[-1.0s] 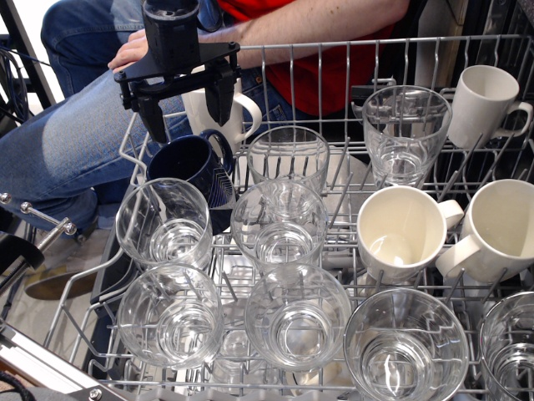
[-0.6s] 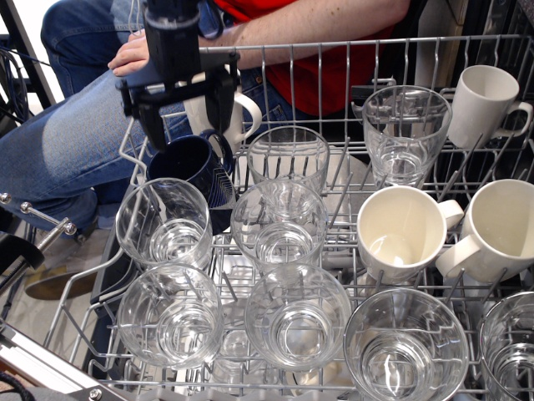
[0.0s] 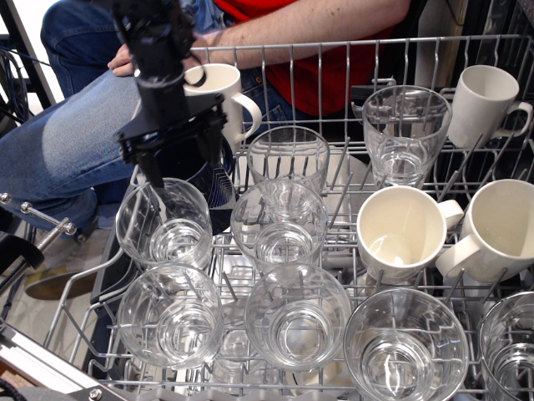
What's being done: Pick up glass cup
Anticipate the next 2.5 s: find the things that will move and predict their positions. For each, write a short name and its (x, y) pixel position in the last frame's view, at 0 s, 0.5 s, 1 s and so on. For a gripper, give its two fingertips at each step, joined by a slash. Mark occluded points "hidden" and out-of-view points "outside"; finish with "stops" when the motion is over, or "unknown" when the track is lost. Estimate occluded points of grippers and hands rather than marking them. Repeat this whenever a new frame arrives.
clear drinking glass: (165, 226) (165, 226) (165, 226) (164, 226) (159, 221) (140, 177)
black robot gripper: (159, 189)/(214, 168) (162, 211)/(210, 191) (177, 223)/(218, 201) (194, 218)/(212, 209) (195, 215)/(209, 209) (179, 161)/(196, 156)

